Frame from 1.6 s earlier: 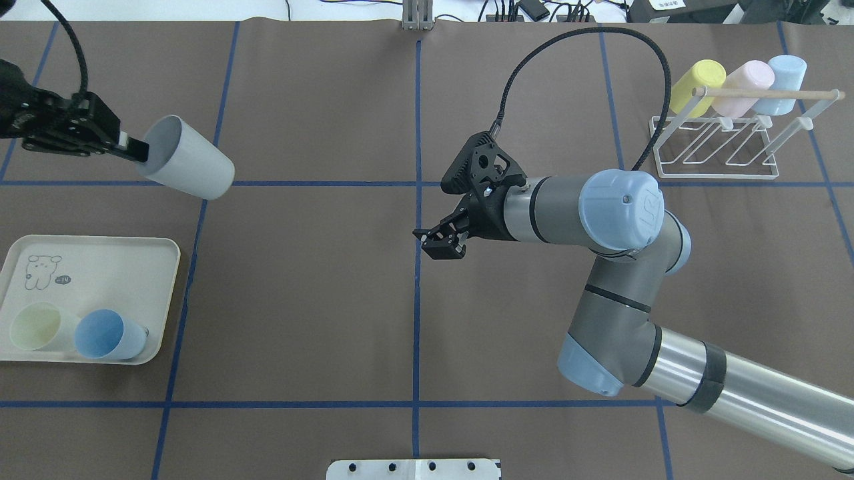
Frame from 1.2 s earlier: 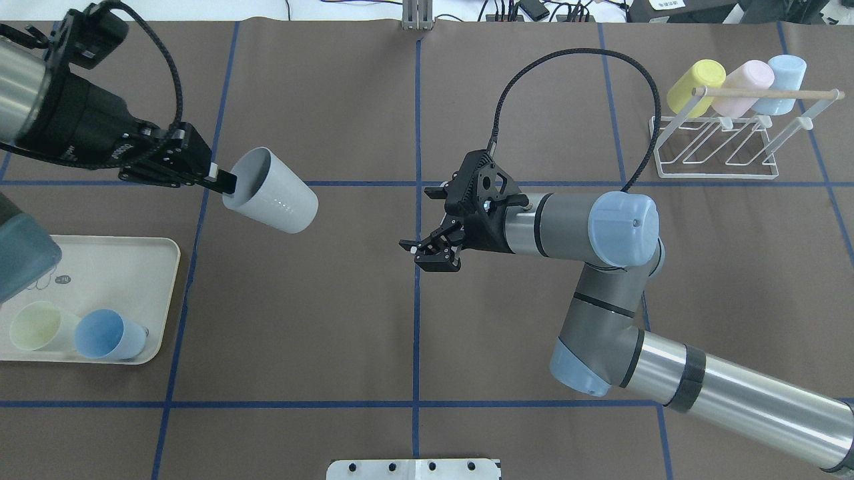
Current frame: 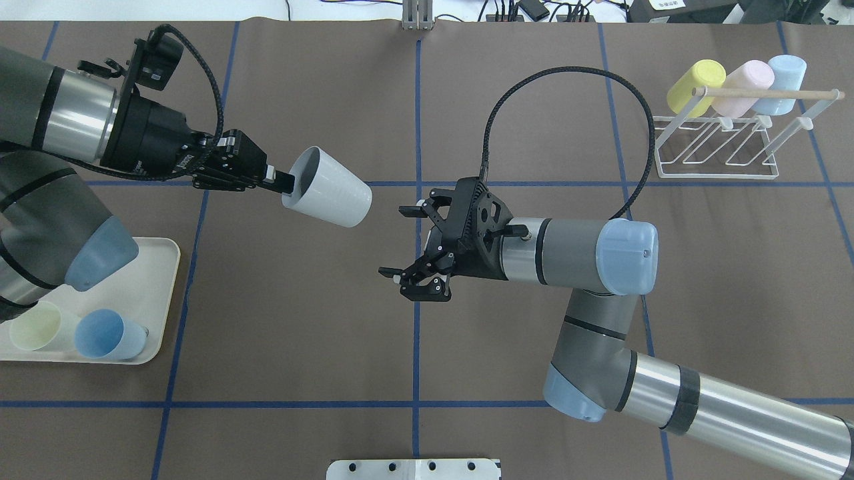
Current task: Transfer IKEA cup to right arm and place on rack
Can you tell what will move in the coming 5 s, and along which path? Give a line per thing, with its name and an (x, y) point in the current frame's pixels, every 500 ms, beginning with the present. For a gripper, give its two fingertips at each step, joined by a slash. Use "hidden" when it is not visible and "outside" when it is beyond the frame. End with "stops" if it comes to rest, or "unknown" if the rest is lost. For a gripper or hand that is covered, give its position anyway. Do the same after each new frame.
grey cup: (327, 188) (348, 206) (364, 222) (369, 230) (371, 229) (373, 227) (381, 219) (399, 200) (441, 171) (540, 144) (647, 117)
robot's left gripper: (293, 186)/(293, 186) (319, 202)/(319, 202) (330, 222)/(330, 221) (335, 232)/(336, 231) (336, 232)/(337, 232) (338, 232)/(338, 231) (329, 227)/(343, 219) (282, 202)/(316, 180) (205, 177)/(243, 163) (51, 155)/(95, 162) outside
robot's right gripper: (383, 270)/(401, 215) (376, 272)/(394, 215) (376, 271)/(394, 214) (375, 269)/(393, 212) (374, 265)/(391, 214) (375, 260)/(389, 218) (378, 259)/(392, 218) (402, 232)/(416, 194) (449, 201)/(462, 161) (536, 166)/(542, 122) (674, 126)/(663, 82)

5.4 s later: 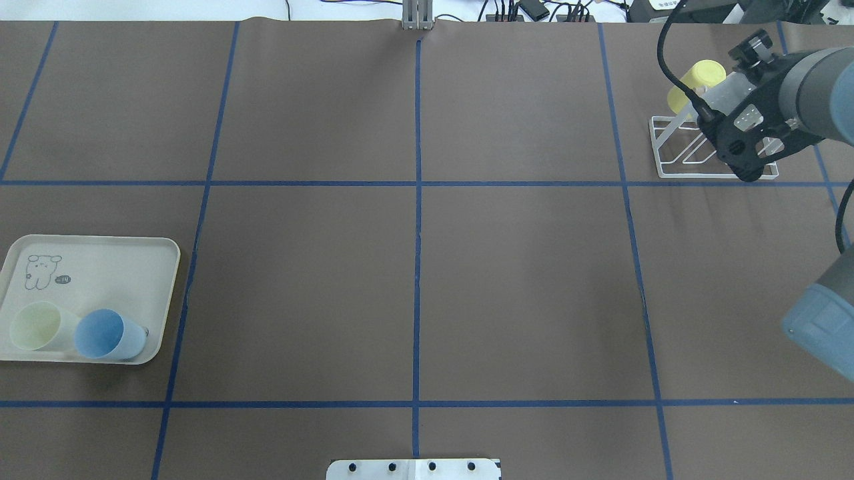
grey cup: (727, 96) (760, 90) (793, 85) (795, 90) (782, 100) (776, 105) (775, 108) (774, 111) (765, 115) (755, 119) (746, 122)
robot's right gripper: (769, 105)/(741, 68) outside/(819, 53) outside/(838, 39) (851, 87)/(819, 54) (825, 99)/(795, 71) (820, 101)/(789, 75) (820, 104)/(788, 78) (816, 106)/(785, 81) (806, 109)/(775, 85) (793, 114)/(764, 90) (785, 113)/(755, 90)

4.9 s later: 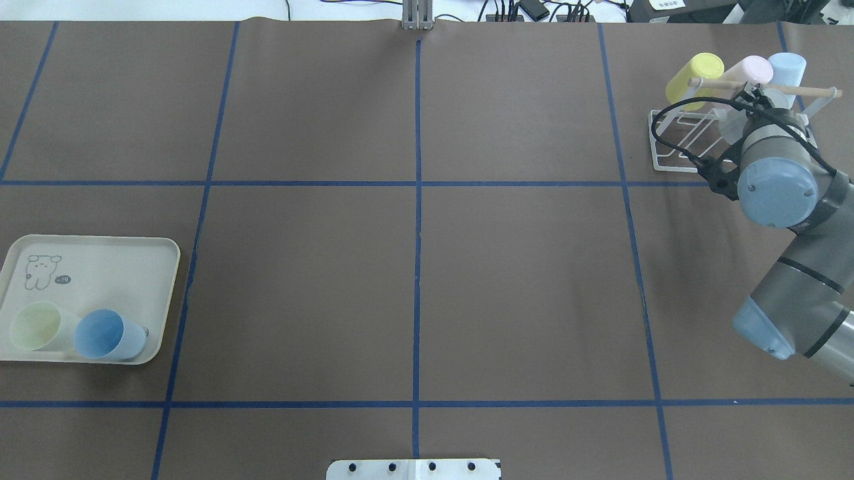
robot's left gripper: outside outside outside outside outside/(32, 207) outside/(46, 264) outside/(40, 292) outside/(37, 314) outside/(28, 324) (10, 323)/(21, 326) (15, 325)/(20, 326)
robot's right gripper: (785, 113)/(756, 90) (789, 115)/(748, 84) (765, 109)/(732, 70) (701, 148)/(700, 94) (639, 173)/(666, 123) (597, 181)/(635, 140) (593, 185)/(630, 145) stops

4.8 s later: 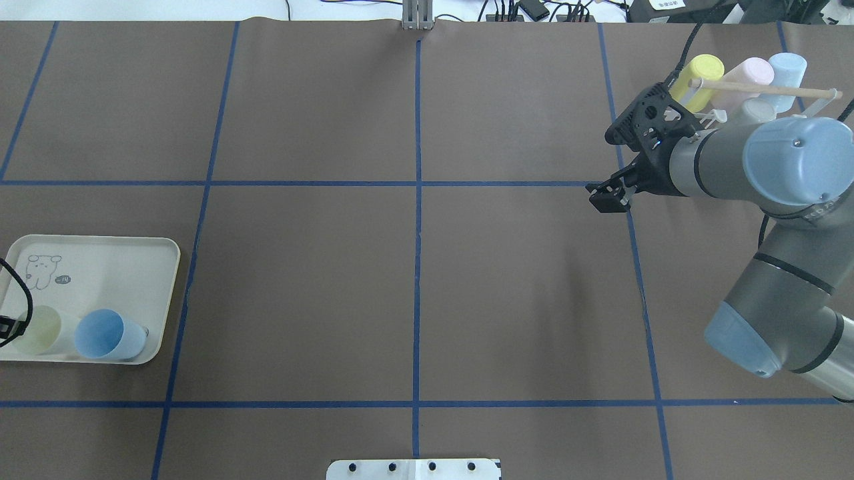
cream cup: (44, 331) (33, 305) (23, 280) (20, 252) (101, 203) (210, 188) (312, 206) (355, 219) (399, 232) (410, 238) (414, 244)
robot's left gripper: (13, 324)/(22, 327) (16, 326)/(17, 326) outside outside (57, 190)/(59, 190) (171, 190)/(172, 189) (286, 214)/(287, 213) (344, 220)/(345, 219) (368, 235)/(369, 234) (375, 240)/(376, 240) (380, 246)/(381, 245)
robot's right gripper: (591, 189)/(627, 148) (589, 191)/(625, 150) (568, 202)/(602, 160) (522, 219)/(552, 176) (489, 243)/(513, 198) (449, 252)/(473, 204) (434, 274)/(455, 223) (421, 289)/(439, 234) (411, 291)/(430, 236) stops

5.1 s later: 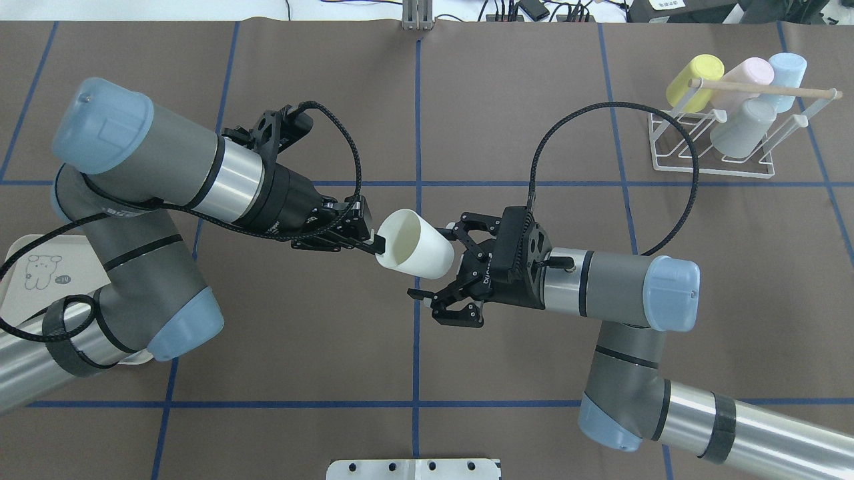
cream cup: (415, 245) (416, 247) (415, 252) (414, 253) (432, 239) (464, 212) (531, 183) (612, 151) (681, 101) (734, 77) (752, 77)
robot's left gripper: (380, 246)/(381, 246) (381, 249)/(383, 249) (381, 249)/(383, 249) (371, 251)/(391, 244) (332, 234)/(378, 215) (278, 209)/(327, 193) (156, 186)/(211, 188) (54, 168)/(109, 182) (45, 168)/(100, 183) stops
robot's right gripper: (411, 291)/(429, 236) (410, 290)/(427, 237) (408, 288)/(422, 244) (408, 286)/(421, 247) (420, 278)/(433, 240) (459, 240)/(472, 205) (536, 207)/(545, 172) (630, 162)/(629, 123) (716, 96)/(694, 64) (782, 62)/(745, 38) (788, 64)/(751, 41)

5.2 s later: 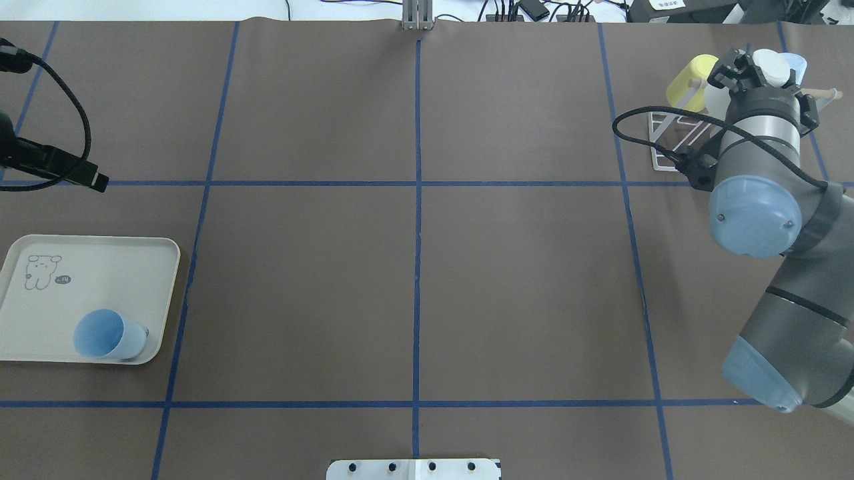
cream cup: (746, 85) (740, 99) (737, 106) (736, 107) (735, 107) (734, 105) (733, 103) (731, 107) (727, 111) (715, 119) (705, 125)
robot's right gripper: (784, 74)/(746, 51) (778, 89)/(742, 68) (771, 96)/(736, 76) (768, 99)/(734, 80) (772, 96)/(737, 77) (777, 93)/(742, 73) (768, 92)/(733, 73) (764, 98)/(731, 80) (759, 103)/(727, 85) (759, 104)/(725, 85) (751, 103)/(705, 77)

